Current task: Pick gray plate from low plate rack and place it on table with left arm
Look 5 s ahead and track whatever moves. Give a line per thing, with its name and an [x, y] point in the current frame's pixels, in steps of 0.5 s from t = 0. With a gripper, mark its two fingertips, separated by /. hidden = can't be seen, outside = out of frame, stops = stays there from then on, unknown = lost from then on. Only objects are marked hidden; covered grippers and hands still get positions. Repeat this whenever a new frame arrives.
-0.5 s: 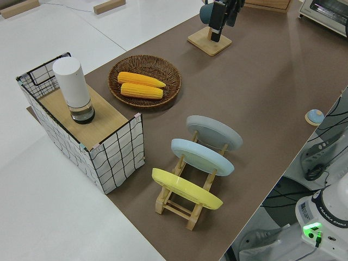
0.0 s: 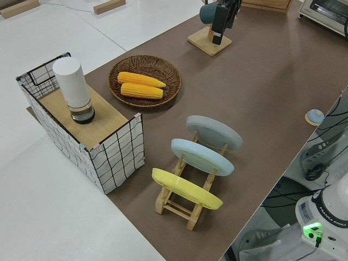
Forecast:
gray plate: [214, 133] [214, 133] [214, 133] [214, 133] [214, 133] [214, 133] [214, 132] [214, 130] [214, 128] [218, 120] [224, 108]
black robot gripper: [216, 44]/[228, 28] [214, 53]/[226, 40] [211, 62]/[224, 51] [208, 73]/[222, 64] [203, 97]/[218, 90] [199, 117]/[214, 109] [199, 124]/[212, 116] [201, 123]/[209, 117] [203, 121]/[207, 118] [208, 114]/[210, 112] [214, 104]/[216, 101]

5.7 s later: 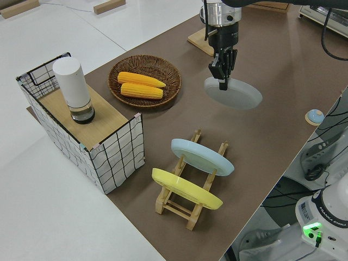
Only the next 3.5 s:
gray plate: [233, 93] [233, 93] [234, 93] [235, 97] [236, 106] stops
black robot gripper: [223, 90]/[225, 87] [225, 93]/[227, 90] [227, 97]/[229, 94] [229, 103]/[231, 100] [230, 110]/[232, 107] [222, 99]/[224, 93] [214, 88]/[217, 79] [208, 80]/[212, 70]

